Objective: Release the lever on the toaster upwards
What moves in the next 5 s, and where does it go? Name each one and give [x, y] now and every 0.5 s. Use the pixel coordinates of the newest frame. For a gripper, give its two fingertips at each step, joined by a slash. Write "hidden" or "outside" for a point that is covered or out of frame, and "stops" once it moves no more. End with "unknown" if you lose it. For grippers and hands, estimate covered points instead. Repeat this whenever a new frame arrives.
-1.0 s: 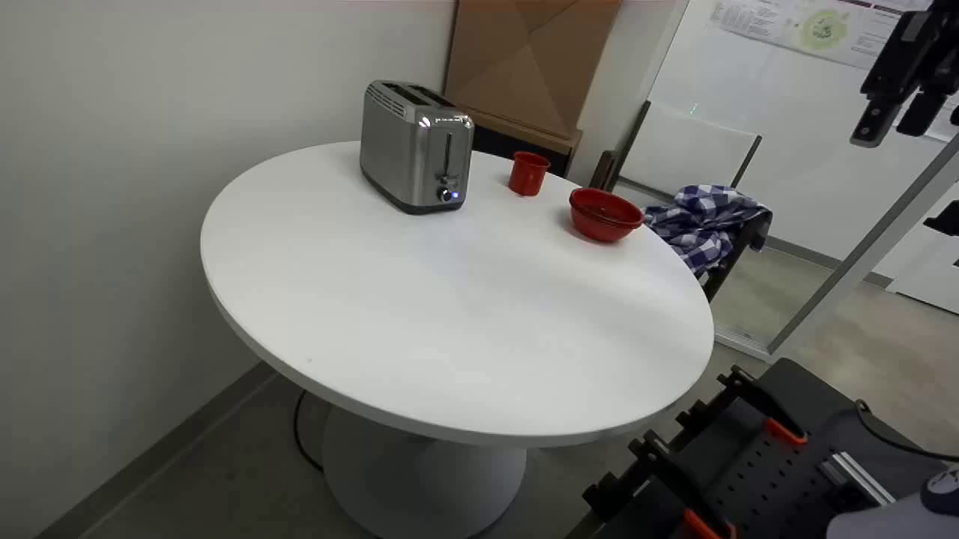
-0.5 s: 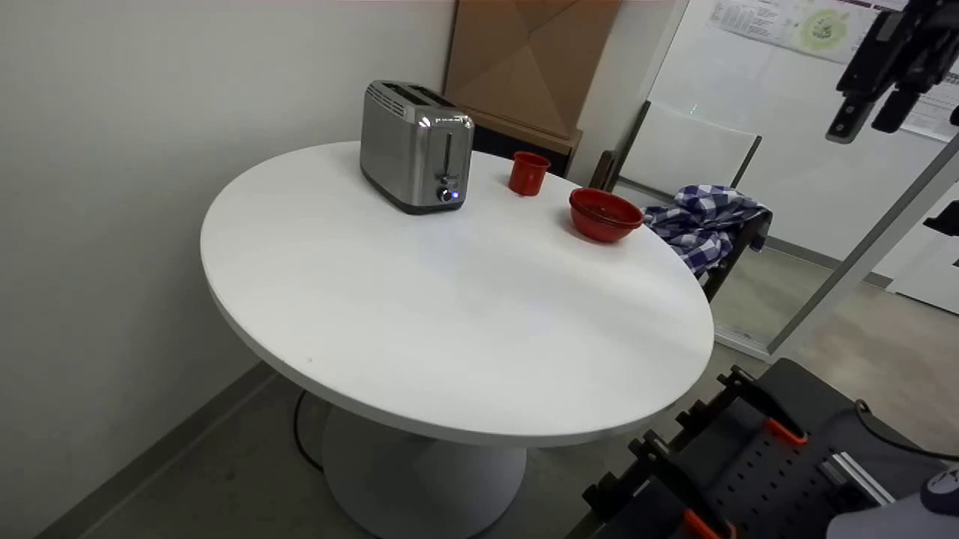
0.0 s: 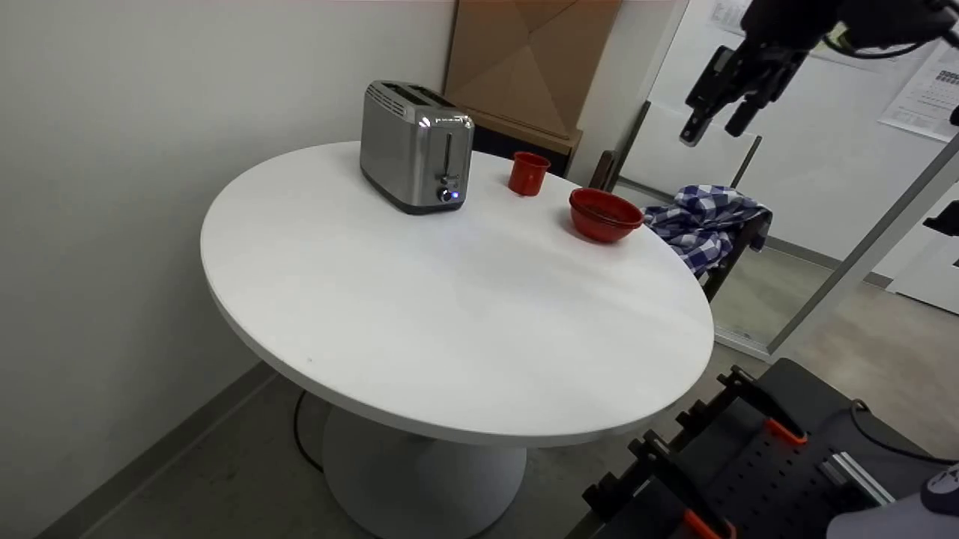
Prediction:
gripper: [728, 132]/[686, 142] [643, 144]/[605, 157] [596, 148]/[560, 165] [554, 164]/[514, 177] [534, 184]/[495, 194] [515, 200]/[478, 211] [515, 187]/[482, 201] [511, 183]/[480, 199] [508, 185]/[477, 201] [502, 190]/[472, 207] [494, 188]/[463, 203]

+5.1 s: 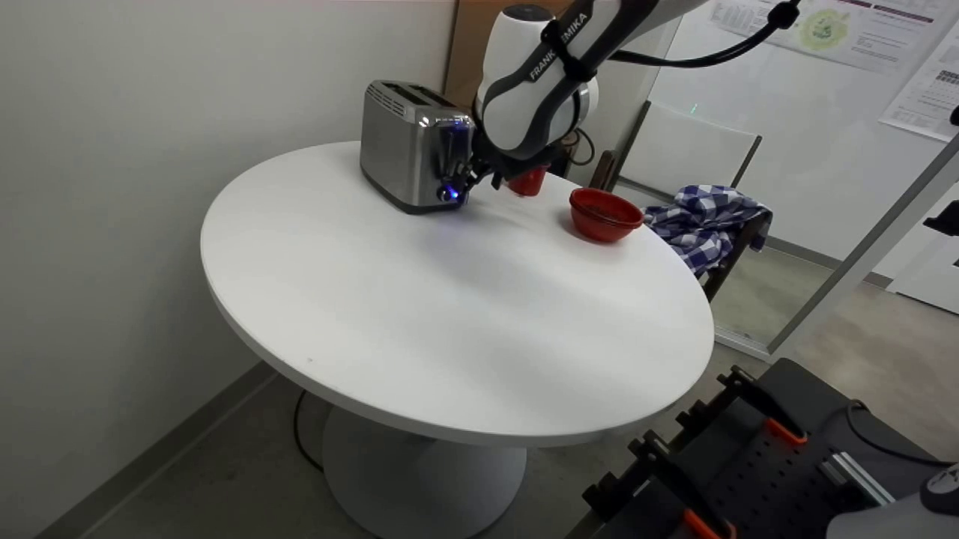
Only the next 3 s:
toaster lever: [448, 178] [446, 177] [444, 172] [445, 141] stops
gripper: [492, 187]/[461, 202] [489, 188]/[458, 203] [486, 182]/[455, 197] [484, 174]/[451, 187] [500, 181]/[465, 189] [564, 153]/[527, 153] [630, 148]/[596, 150]

